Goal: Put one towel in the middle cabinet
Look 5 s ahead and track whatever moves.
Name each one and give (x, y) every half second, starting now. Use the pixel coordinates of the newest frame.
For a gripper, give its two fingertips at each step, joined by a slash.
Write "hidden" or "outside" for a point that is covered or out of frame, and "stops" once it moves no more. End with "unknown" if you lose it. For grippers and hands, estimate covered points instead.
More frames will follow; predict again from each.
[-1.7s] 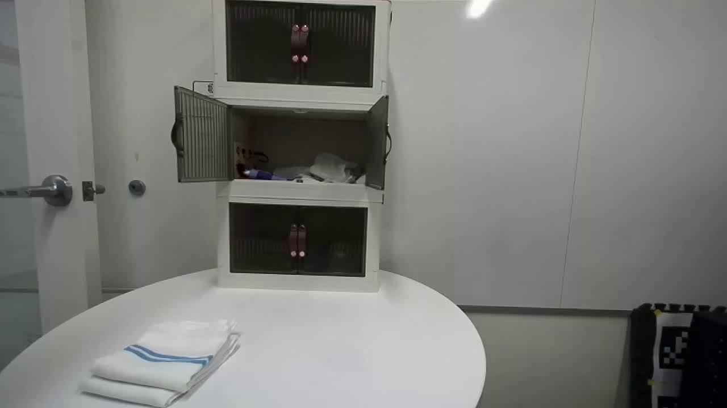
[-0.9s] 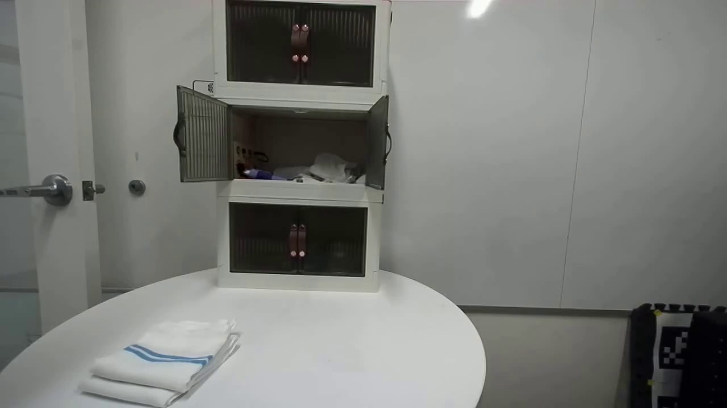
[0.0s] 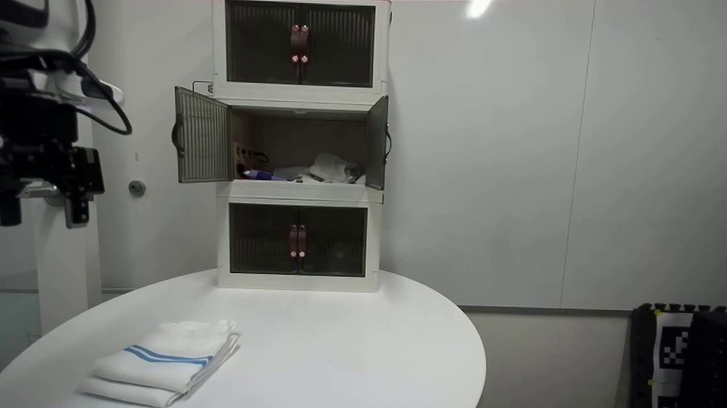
gripper: (77, 226)/(15, 225) (127, 279)/(66, 280) (173, 318)/(111, 322) (186, 345)/(129, 347) (194, 362)/(141, 364) (195, 370)/(166, 371) (184, 371)/(184, 371) (194, 342)/(188, 341) (229, 361)/(195, 353) (129, 322)/(78, 307) (163, 297)/(117, 291)

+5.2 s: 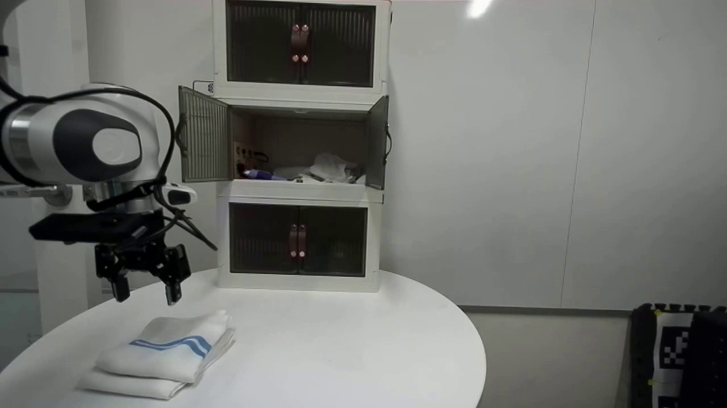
white towel with blue stripes: (165, 348) (165, 348) (166, 348) (170, 347) (166, 350) (164, 350) (162, 352) (161, 352) (161, 352) (161, 352) (179, 315)
gripper: (173, 302)/(126, 299) (172, 342)/(127, 342) (172, 364)/(139, 364) (157, 364)/(150, 364) (151, 355)/(130, 354) (139, 349)/(111, 347) (121, 354)/(120, 354) (135, 361)/(108, 359) (127, 370)/(98, 368) (113, 373)/(109, 373) (139, 308)/(136, 307)

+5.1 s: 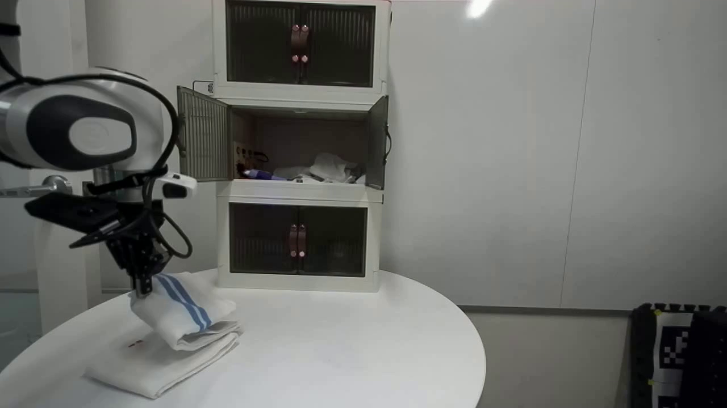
white towel with blue stripes: (182, 309) (203, 232) (229, 194) (264, 172) (303, 155) (305, 156) (306, 156) (306, 157) (305, 160) (305, 163) (299, 166)
gripper: (146, 292)/(143, 291) (174, 204)/(173, 203) (204, 167)/(203, 165) (240, 147)/(238, 146) (282, 132)/(280, 131) (288, 133)/(286, 132) (289, 133)/(287, 132) (290, 133)/(288, 132) (290, 140)/(288, 139) (296, 147)/(294, 146) (289, 150)/(287, 150)

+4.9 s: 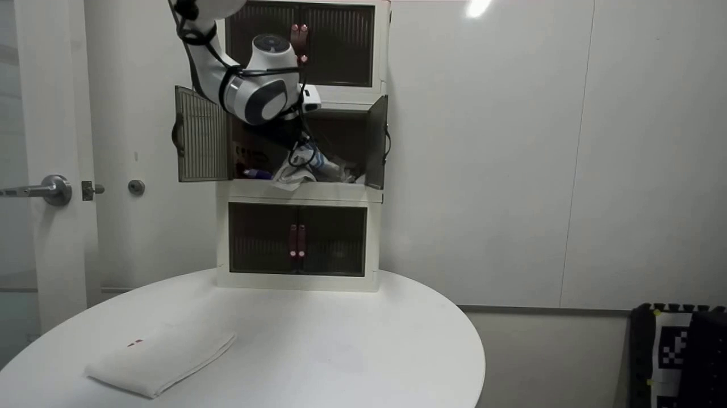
white towel with blue stripes: (302, 165) (279, 166) stops
gripper: (295, 150)/(293, 149) (268, 150)/(266, 149) (274, 152)/(266, 149) (274, 152)/(266, 149) (282, 156)/(263, 147) (283, 157)/(261, 146) (282, 157)/(257, 145) (284, 164)/(259, 152) (325, 167)/(298, 158) (298, 160)/(267, 150) (286, 134)/(247, 132)

